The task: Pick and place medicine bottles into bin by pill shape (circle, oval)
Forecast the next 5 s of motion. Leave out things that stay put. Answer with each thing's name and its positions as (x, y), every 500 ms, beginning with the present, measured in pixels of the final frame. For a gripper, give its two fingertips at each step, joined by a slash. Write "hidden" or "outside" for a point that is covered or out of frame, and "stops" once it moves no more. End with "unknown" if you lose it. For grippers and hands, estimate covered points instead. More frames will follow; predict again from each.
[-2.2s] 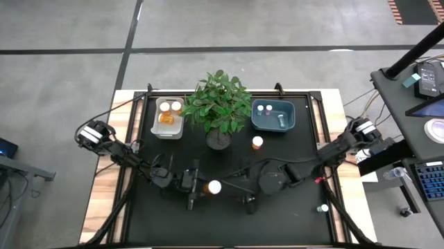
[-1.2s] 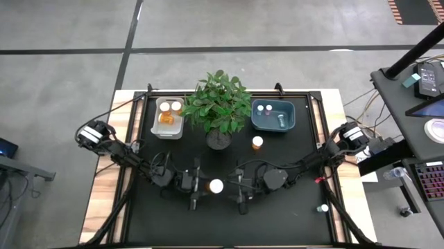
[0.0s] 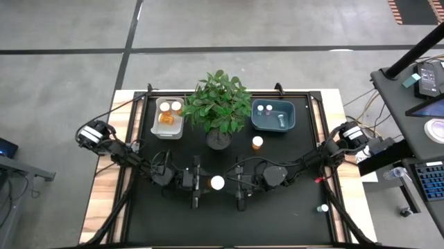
amber pill bottle with white cap: (216, 183) (216, 183) (221, 182) (226, 181) (228, 180) (228, 180) (228, 180) (222, 178) (195, 157) (176, 131) (170, 119)
left gripper: (215, 178)/(214, 189) (216, 176)/(215, 192) (216, 174)/(216, 193) (221, 172)/(222, 190) (226, 172)/(228, 190) (229, 173)/(230, 189) (229, 175)/(230, 187) (221, 173)/(223, 185) (192, 153)/(199, 162) (173, 130)/(181, 137) (167, 119)/(175, 126)
right gripper: (220, 192)/(219, 175) (219, 188)/(218, 178) (223, 187)/(221, 177) (227, 187)/(225, 176) (230, 185)/(227, 175) (230, 186)/(227, 174) (230, 188)/(226, 173) (233, 186)/(230, 169) (238, 183)/(236, 167) stops

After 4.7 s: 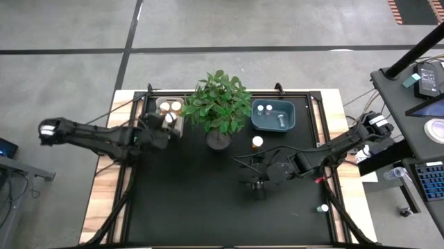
left gripper: (166, 122)/(175, 127) (167, 118)/(175, 124) (171, 121)/(178, 128) (173, 122)/(181, 130) (172, 121)/(182, 131) (171, 120)/(184, 132) (177, 129)/(189, 141) (183, 139)/(192, 152) (181, 139)/(191, 152) (179, 136)/(188, 149) (178, 136)/(188, 149)
right gripper: (239, 182)/(237, 166) (239, 182)/(237, 166) (239, 182)/(237, 166) (239, 182)/(237, 166) (240, 182)/(238, 166) (242, 181)/(241, 165) (249, 178)/(249, 163) (255, 169)/(256, 154) (255, 157)/(257, 142) (253, 154)/(255, 139) (252, 153)/(253, 137)

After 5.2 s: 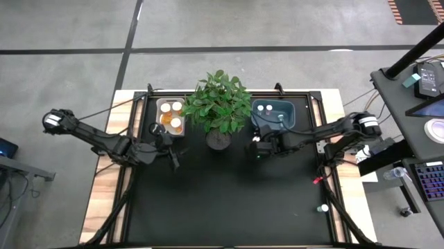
amber pill bottle with white cap: (257, 143) (257, 143) (257, 143) (257, 143) (257, 143) (257, 143) (257, 142) (254, 144) (242, 155) (223, 174) (222, 183)
left gripper: (178, 136)/(188, 149) (178, 136)/(188, 150) (178, 136)/(188, 150) (178, 136)/(188, 150) (178, 136)/(188, 150) (178, 136)/(188, 150) (178, 136)/(188, 150) (178, 136)/(188, 150) (179, 137)/(188, 151) (189, 149)/(190, 166) (212, 182)/(210, 198)
right gripper: (252, 152)/(253, 137) (252, 151)/(254, 136) (253, 151)/(254, 136) (253, 150)/(254, 137) (253, 149)/(255, 138) (254, 148)/(256, 139) (255, 147)/(256, 139) (253, 149)/(254, 140) (242, 160)/(242, 150) (225, 178)/(223, 168) (226, 188)/(223, 177)

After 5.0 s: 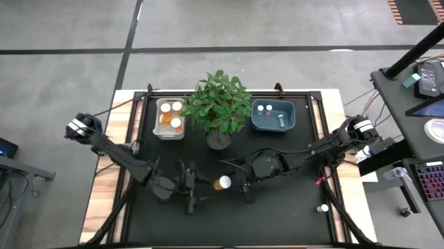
amber pill bottle with white cap: (222, 183) (221, 187) (221, 187) (218, 186) (190, 157) (166, 122) (164, 124) (166, 127) hidden hidden hidden
left gripper: (212, 182)/(210, 198) (218, 180)/(216, 195) (218, 182)/(217, 193) (216, 181)/(216, 192) (185, 154)/(191, 163) (160, 123)/(169, 129) (160, 124)/(168, 129) (162, 126)/(171, 131) stops
right gripper: (226, 188)/(223, 177) (227, 192)/(223, 181) (228, 193)/(222, 179) (233, 194)/(225, 178) (243, 183)/(239, 166) (253, 176)/(250, 158) (258, 172)/(256, 154) stops

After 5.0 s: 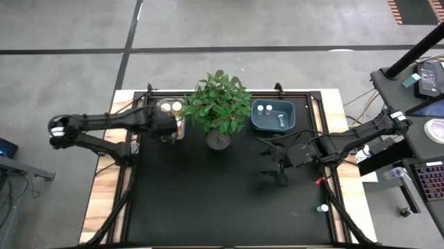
left gripper: (160, 124)/(175, 131) (165, 144)/(176, 154) (167, 150)/(178, 161) stops
right gripper: (259, 172)/(258, 154) (265, 178)/(268, 162) (284, 198)/(291, 184) (308, 213)/(312, 197) (316, 216)/(319, 200) (318, 216)/(322, 201) (319, 215)/(323, 203) (320, 213)/(322, 205) (313, 203)/(314, 196) (294, 181)/(296, 174) (276, 158)/(277, 151)

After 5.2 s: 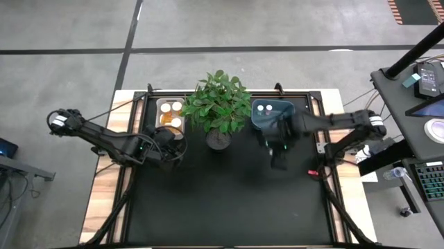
left gripper: (169, 152)/(179, 163) (170, 154)/(180, 164) (170, 154)/(180, 164) (170, 154)/(180, 164) (170, 154)/(180, 164) (170, 154)/(180, 164) (173, 157)/(179, 168) (177, 161)/(177, 174) (169, 151)/(167, 164) (157, 136)/(157, 145) (162, 142)/(162, 145)
right gripper: (269, 149)/(270, 142) (273, 113)/(275, 107) (275, 110)/(277, 104) (274, 113)/(277, 107) (274, 114)/(278, 106) (273, 115)/(279, 104) (271, 121)/(275, 111) (269, 127)/(271, 120) (270, 131)/(270, 127) (275, 135)/(275, 132) (277, 140)/(277, 137)

